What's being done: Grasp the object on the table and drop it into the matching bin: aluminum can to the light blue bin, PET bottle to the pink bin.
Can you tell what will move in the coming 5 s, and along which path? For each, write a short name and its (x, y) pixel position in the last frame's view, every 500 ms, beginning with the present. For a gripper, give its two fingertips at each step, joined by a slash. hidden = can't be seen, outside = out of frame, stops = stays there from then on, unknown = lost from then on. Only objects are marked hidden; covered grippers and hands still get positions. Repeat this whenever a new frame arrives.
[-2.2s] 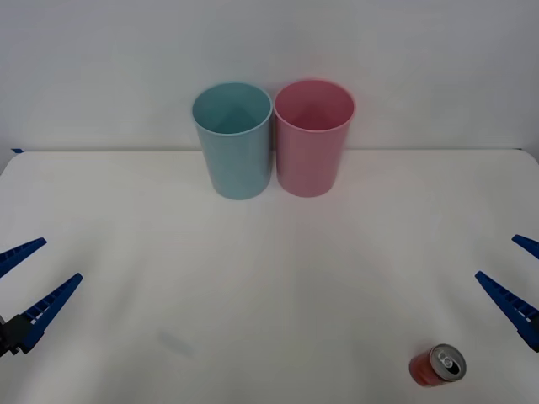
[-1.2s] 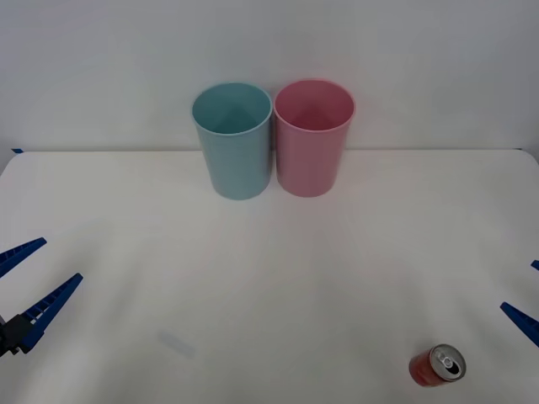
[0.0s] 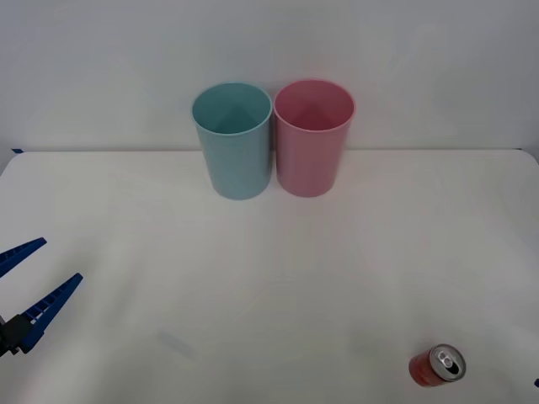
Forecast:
red aluminum can: (437, 365) (437, 365) (437, 365) (437, 365) (437, 365) (437, 365) (437, 364) (438, 361) (444, 356) (453, 344) (457, 311)
robot's right gripper: outside outside outside/(520, 359) outside/(481, 358) (435, 398)/(457, 344) (412, 384)/(436, 334) (414, 375)/(430, 340) (421, 358)/(423, 354) (425, 352)/(427, 349) (432, 342)/(434, 338) (434, 307)/(436, 303)

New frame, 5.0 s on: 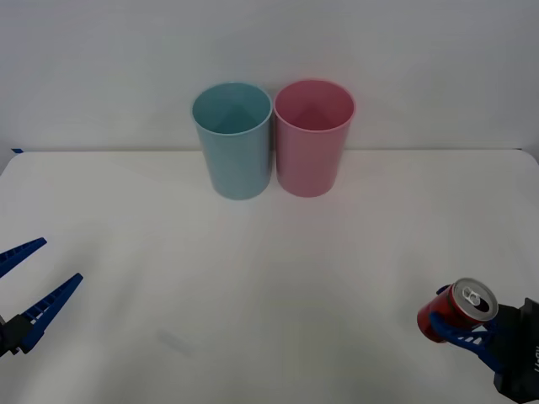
red aluminum can: (457, 311) (434, 248) (388, 184) (335, 137) (292, 98) (254, 64) (234, 59) (231, 88) hidden hidden hidden
robot's right gripper: (434, 307)/(436, 303) (421, 247)/(422, 243) (367, 180)/(370, 176) (314, 132)/(316, 129) (270, 94)/(272, 91) (241, 61)/(245, 59) (222, 55)/(225, 53) (209, 61)/(228, 53) (196, 65)/(242, 44) (207, 78)/(253, 53) (238, 120)/(281, 86)

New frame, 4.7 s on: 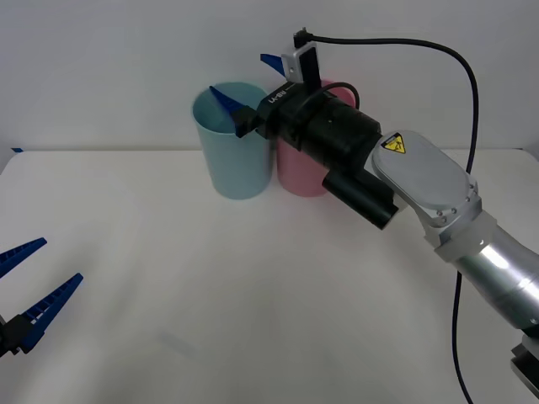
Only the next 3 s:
robot's right gripper: (215, 89)/(261, 61) (251, 139)/(293, 102) (301, 185)/(336, 140) (364, 224)/(394, 170) (423, 264)/(450, 207) (463, 289)/(488, 237) (484, 302)/(512, 254)

